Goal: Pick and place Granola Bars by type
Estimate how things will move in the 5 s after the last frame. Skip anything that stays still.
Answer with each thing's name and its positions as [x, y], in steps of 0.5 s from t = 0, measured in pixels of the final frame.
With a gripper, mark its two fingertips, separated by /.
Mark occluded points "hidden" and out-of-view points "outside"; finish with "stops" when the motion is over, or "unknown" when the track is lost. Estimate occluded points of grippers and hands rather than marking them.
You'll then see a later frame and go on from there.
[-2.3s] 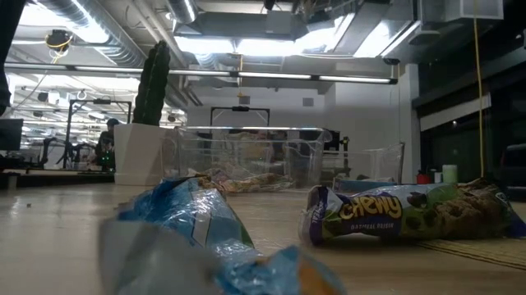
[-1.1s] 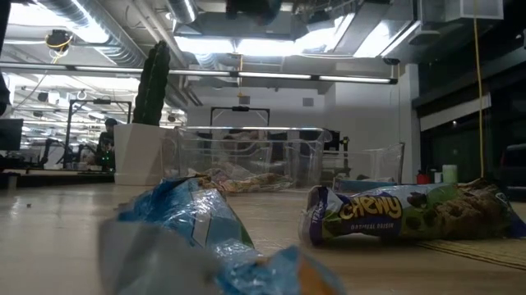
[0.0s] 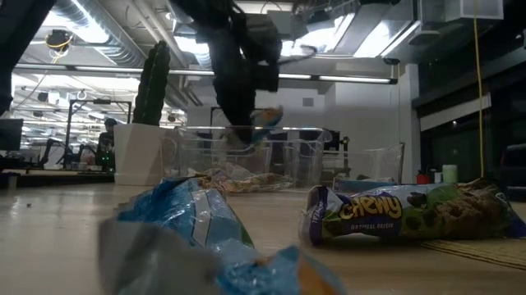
blue and orange granola bar: [263, 125] [254, 158] [251, 172] stops
Chewy oatmeal raisin granola bar: [413, 212] [413, 212] [413, 212] [413, 212] [413, 212] [413, 212] [413, 212] [413, 212] [413, 212] [413, 212] [411, 198]
robot's left gripper: [246, 142]/[246, 142] [242, 155]/[242, 154] [234, 144]/[233, 140] [241, 64]/[243, 58] [233, 42]/[234, 38] [226, 44]/[224, 39] [226, 43]/[224, 39] [227, 43]/[226, 39] [230, 42]/[232, 36] [239, 32]/[242, 24] [239, 29]/[242, 21]
robot's right gripper: outside/[362, 1] outside/[362, 1] outside/[367, 7] outside [429, 8]/[403, 22] [458, 76]/[421, 88] [437, 73]/[397, 101] [469, 118]/[411, 142] [508, 129]/[427, 153] [511, 220]/[431, 216] [462, 198]/[452, 198]

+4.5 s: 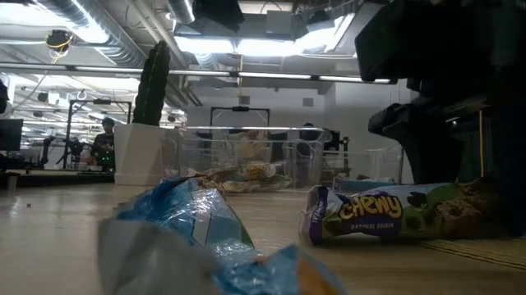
Chewy oatmeal raisin granola bar: [413, 212] [411, 198] [397, 69] [381, 25] [365, 46] [353, 85] [342, 125] [337, 154] [339, 173] [343, 179] [344, 179]
robot's left gripper: [239, 32]/[242, 24] [239, 29]/[242, 21] [239, 29]/[242, 23] [247, 23]/[251, 15] [257, 15]/[261, 9] [255, 21]/[261, 16] [255, 34]/[262, 29] [263, 53]/[269, 50] [267, 56]/[273, 53] [266, 50]/[272, 46] [209, 28]/[196, 18]
robot's right gripper: [511, 220]/[431, 216] [462, 198]/[452, 198] [438, 51]/[436, 53] [406, 41]/[406, 43] [388, 44]/[389, 44] [363, 85]/[363, 85] [350, 125]/[350, 125] [348, 149]/[349, 149] [351, 169]/[351, 169] [352, 163]/[353, 164] [349, 96]/[350, 97]

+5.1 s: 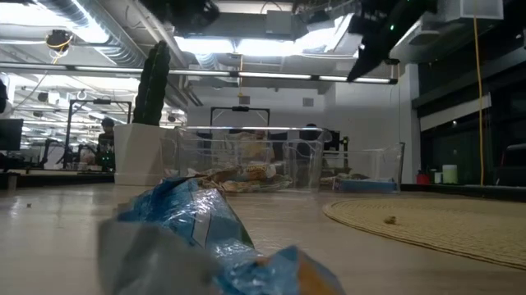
light blue wrapped granola bar: [205, 239] [205, 239] [205, 239] [205, 239] [205, 239] [190, 244] [203, 243] [238, 239] [312, 33] [314, 5] hidden
robot's left gripper: [189, 36]/[170, 23] [133, 56]/[105, 47] [144, 57]/[109, 48] [218, 87]/[152, 62] [207, 144]/[130, 136] [225, 202]/[144, 209] [197, 211]/[163, 212] [156, 186]/[155, 186] [252, 21]/[251, 21] outside [229, 10]/[229, 9]
robot's right gripper: [348, 83]/[349, 84] [353, 49]/[353, 52] [368, 37]/[365, 40] [387, 28]/[381, 31] [393, 17]/[387, 21] [396, 14]/[390, 19] [397, 15]/[391, 19] [397, 15]/[391, 19] [396, 15]/[391, 20] [393, 15]/[388, 19] [391, 14]/[387, 18]

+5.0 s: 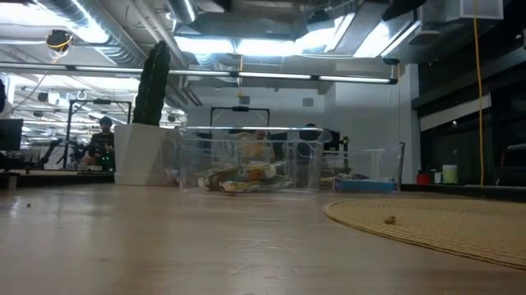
light blue wrapped granola bar: hidden hidden [253, 147] [261, 181] stops
robot's left gripper: [229, 10]/[229, 9] [228, 82]/[228, 82] [217, 122]/[217, 122] [230, 83]/[230, 85] [206, 24]/[206, 24] [158, 46]/[158, 46] [145, 77]/[145, 77] [139, 81]/[139, 81] stops
robot's right gripper: [391, 14]/[387, 18] [379, 2]/[375, 7] [374, 8]/[372, 12] [374, 15]/[373, 18] [396, 49]/[395, 52] [407, 66]/[407, 66] [411, 78]/[411, 78] [421, 66]/[421, 66] [421, 71]/[421, 71] stops

